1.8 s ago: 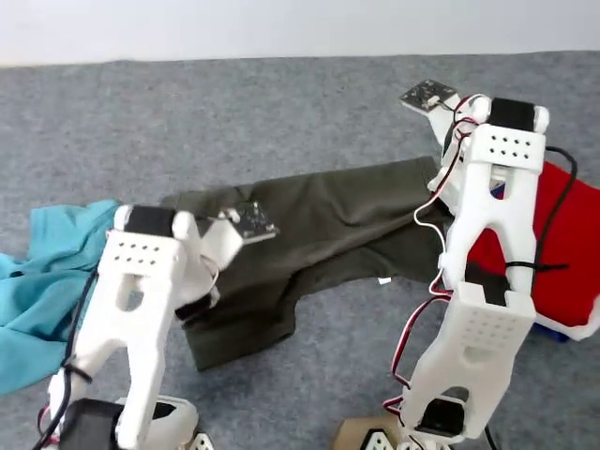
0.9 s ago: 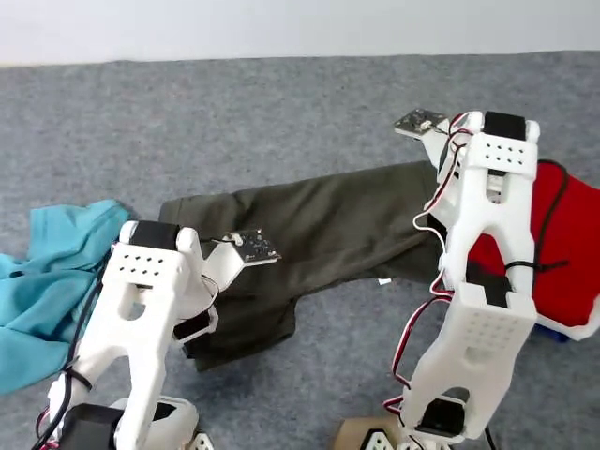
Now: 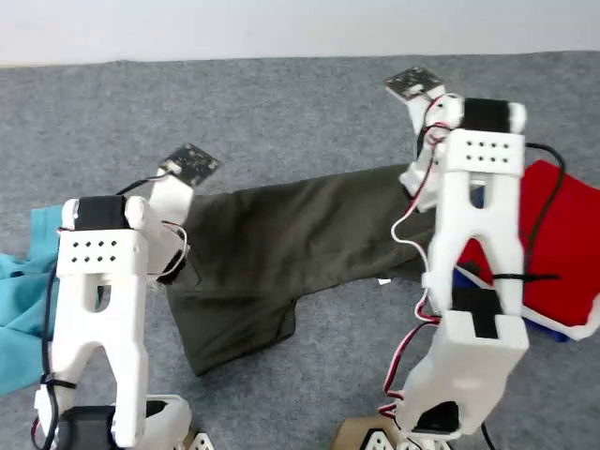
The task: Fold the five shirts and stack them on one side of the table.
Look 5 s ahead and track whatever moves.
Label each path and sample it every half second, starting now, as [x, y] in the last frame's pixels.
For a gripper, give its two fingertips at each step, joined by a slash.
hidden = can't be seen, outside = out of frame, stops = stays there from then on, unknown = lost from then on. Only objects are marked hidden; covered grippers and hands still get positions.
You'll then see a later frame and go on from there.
dark olive green shirt: [294, 252] [294, 252] [295, 253] [295, 253] [295, 253] [295, 253] [295, 253] [298, 245] [303, 237] stops
left gripper: [169, 283]/[176, 272] [170, 283]/[176, 273] [171, 283]/[176, 274] [172, 283]/[177, 273] [182, 300]/[188, 288] [198, 328]/[206, 313] [214, 355]/[224, 338] [223, 332]/[229, 322] [237, 281]/[241, 273] [236, 244]/[237, 232] [229, 220]/[228, 204]
right gripper: [418, 202]/[437, 202] [409, 224]/[428, 225] [416, 243]/[434, 246] [414, 230]/[433, 232] [418, 228]/[439, 228] [437, 244]/[457, 244] [456, 261]/[476, 261] [459, 264]/[480, 264] [459, 264]/[480, 264] [457, 269]/[477, 269] [454, 274]/[474, 274]

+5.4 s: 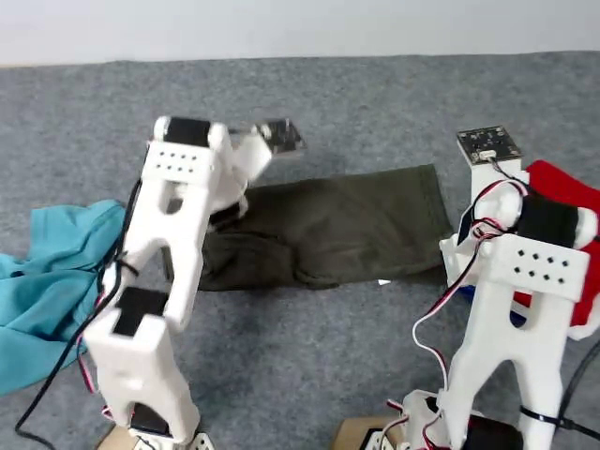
dark olive green shirt: [304, 233] [304, 233] [304, 233] [304, 233] [304, 233] [304, 233] [304, 233] [304, 233] [303, 233] [294, 234] [266, 235]
left gripper: [217, 228]/[220, 212] [228, 234]/[230, 219] [238, 241]/[239, 225] [245, 244]/[243, 229] [239, 233]/[227, 223] [229, 226]/[209, 219] [204, 232]/[183, 225] [178, 237]/[157, 231] [157, 242]/[137, 236] [148, 245]/[127, 240] [108, 263]/[88, 265]
right gripper: [454, 274]/[474, 274] [454, 274]/[474, 274] [454, 274]/[474, 274] [451, 271]/[472, 271] [439, 258]/[460, 257] [428, 246]/[449, 244] [423, 238]/[442, 237] [417, 230]/[435, 230] [409, 219]/[424, 220] [380, 199]/[388, 199] [305, 190]/[313, 188]

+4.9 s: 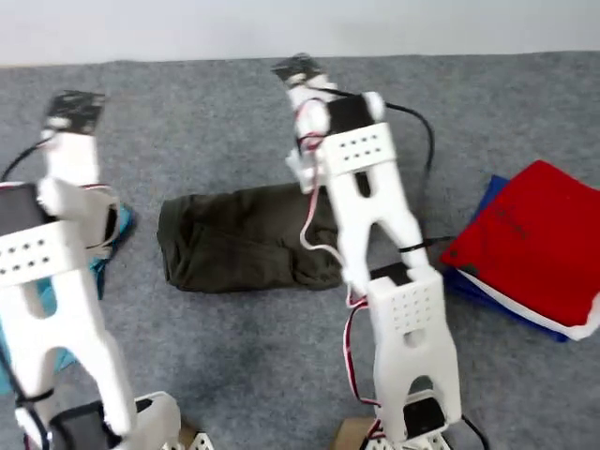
dark olive green shirt: [270, 234] [250, 237] [239, 239] [239, 239] [239, 239] [239, 239] [239, 239] [238, 240] [238, 242] [238, 245] [237, 248]
left gripper: [109, 255]/[89, 257] [103, 292]/[83, 296] [109, 319]/[88, 321] [93, 328]/[73, 329] [89, 331]/[70, 331] stops
right gripper: [319, 186]/[326, 184] [250, 207]/[258, 204] [208, 231]/[217, 226] [244, 214]/[261, 203] [271, 209]/[287, 201] [259, 223]/[275, 217] [244, 233]/[259, 226] [226, 239]/[240, 232] [232, 245]/[245, 238] [254, 250]/[267, 245] [275, 256]/[288, 252]

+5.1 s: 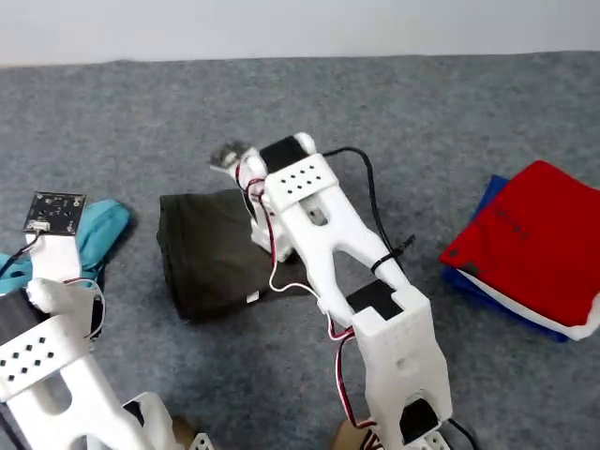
left gripper: [90, 332]/[71, 332] [90, 332]/[71, 332] [87, 333]/[68, 333] [65, 342]/[47, 345] [52, 347]/[34, 352] stops
right gripper: [279, 257]/[292, 253] [269, 253]/[281, 249] [251, 252]/[262, 248] [223, 261]/[233, 255] [199, 256]/[208, 247] [183, 229]/[193, 220] [184, 211]/[194, 204] [196, 227]/[206, 219] [198, 260]/[207, 253] [190, 291]/[199, 283] [181, 277]/[191, 269]

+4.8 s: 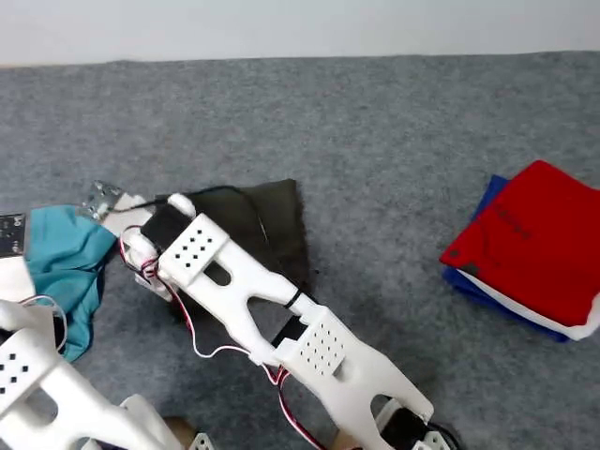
dark olive green shirt: [235, 246] [235, 247] [235, 247] [235, 247] [236, 248] [237, 249] [238, 250] [238, 250] [240, 250] [250, 260] [282, 229]
right gripper: [169, 291]/[178, 283] [201, 256]/[210, 248] [244, 300]/[254, 295] [255, 281]/[266, 277] [262, 267]/[276, 262] [267, 255]/[283, 250] [272, 243]/[291, 237] [257, 234]/[281, 227] [259, 251]/[274, 247] [270, 262]/[279, 260] [314, 214]/[322, 210]

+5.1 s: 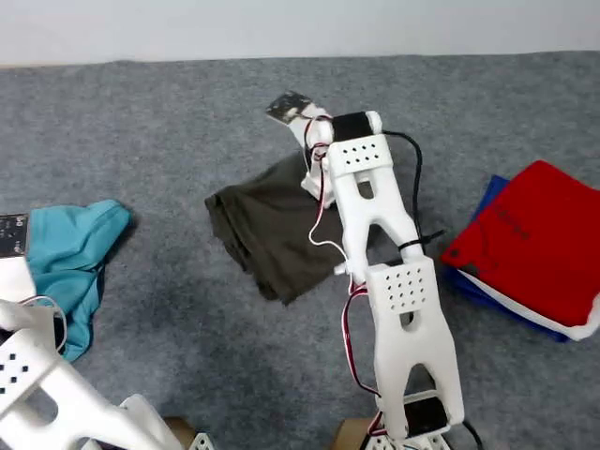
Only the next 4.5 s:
dark olive green shirt: [289, 223] [283, 207] stops
left gripper: [54, 347]/[36, 352] [54, 347]/[36, 352] [55, 347]/[36, 352] [55, 348]/[37, 352] [56, 348]/[37, 352] [61, 346]/[42, 349] [67, 342]/[49, 344] stops
right gripper: [322, 204]/[331, 201] [299, 187]/[312, 181] [276, 190]/[295, 180] [250, 204]/[270, 193] [224, 219]/[244, 206] [217, 220]/[237, 207] [223, 214]/[242, 201] [211, 223]/[229, 210] [225, 201]/[245, 189] [260, 174]/[283, 168]

